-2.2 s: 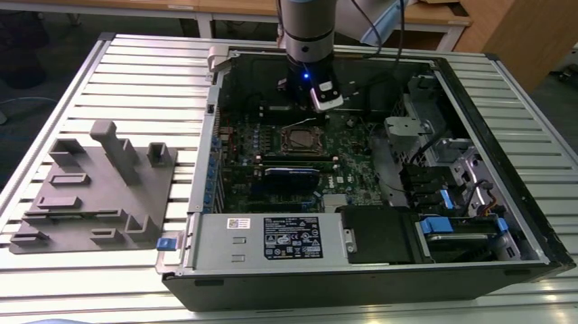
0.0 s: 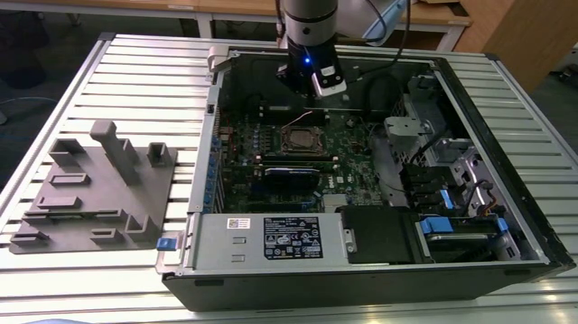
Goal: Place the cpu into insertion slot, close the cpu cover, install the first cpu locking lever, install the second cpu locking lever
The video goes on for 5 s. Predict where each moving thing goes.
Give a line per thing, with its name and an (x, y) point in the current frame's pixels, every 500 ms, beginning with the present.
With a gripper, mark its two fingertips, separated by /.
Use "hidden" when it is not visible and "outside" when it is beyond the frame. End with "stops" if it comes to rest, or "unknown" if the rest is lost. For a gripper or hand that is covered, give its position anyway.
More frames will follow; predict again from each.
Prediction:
gripper: (312, 104)/(312, 104) (310, 106)/(310, 106) (307, 108)/(307, 108) (306, 111)/(306, 111) (306, 115)/(305, 115) (307, 117)/(307, 117) (309, 119)/(309, 118) stops

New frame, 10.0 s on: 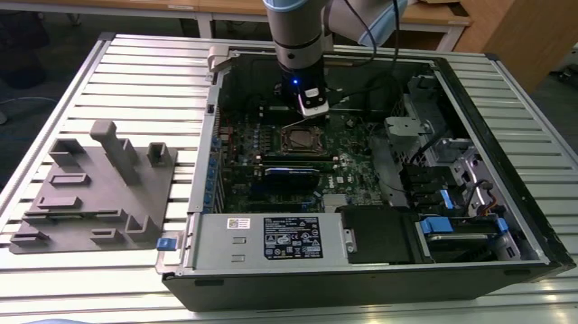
gripper: (309, 120)/(309, 120) (309, 119)/(309, 119) (310, 117)/(310, 117) (311, 113)/(310, 113) (311, 110)/(311, 110) stops

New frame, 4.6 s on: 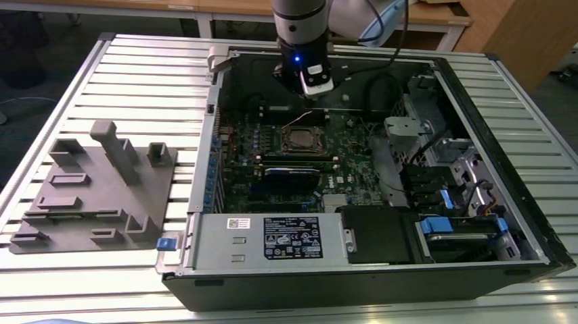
gripper: (311, 105)/(311, 105) (310, 108)/(309, 108) (309, 112)/(309, 112) (309, 114)/(309, 114) (309, 116)/(309, 116) (309, 116)/(309, 116) stops

